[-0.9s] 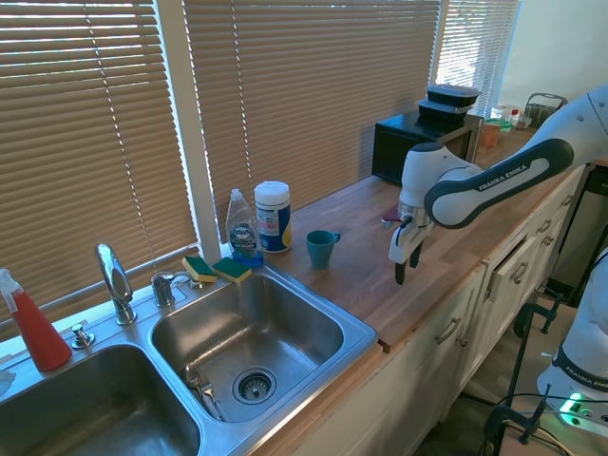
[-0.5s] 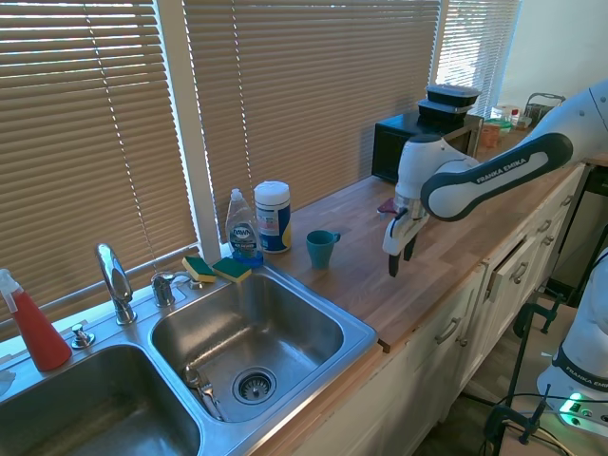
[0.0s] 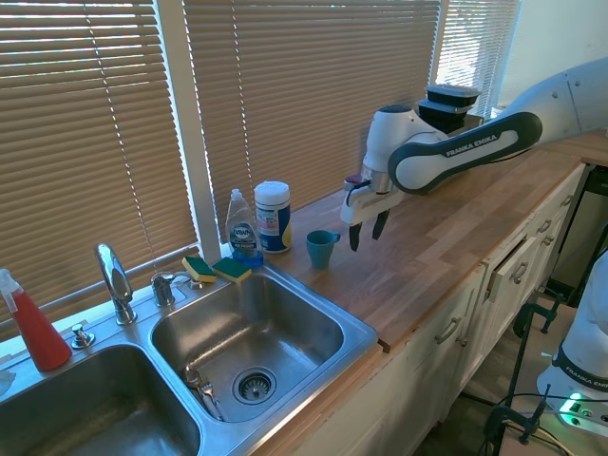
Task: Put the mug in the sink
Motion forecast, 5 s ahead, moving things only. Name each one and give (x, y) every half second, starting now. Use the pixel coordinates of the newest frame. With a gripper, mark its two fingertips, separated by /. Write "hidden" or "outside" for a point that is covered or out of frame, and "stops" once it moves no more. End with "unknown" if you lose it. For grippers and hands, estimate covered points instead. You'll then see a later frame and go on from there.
teal mug: (321, 249) (321, 249) (321, 249) (321, 249) (321, 249) (321, 249) (321, 249) (317, 248) (298, 248) (260, 293) (254, 317)
robot gripper: (354, 252)/(375, 239) (328, 242)/(355, 237) (320, 236)/(348, 234) (318, 245)/(348, 243) (319, 252)/(346, 252) (324, 255)/(341, 254) (329, 257)/(335, 257) (326, 254)/(330, 254) (307, 252)/(311, 250) (270, 290)/(275, 288) (264, 315)/(269, 312)

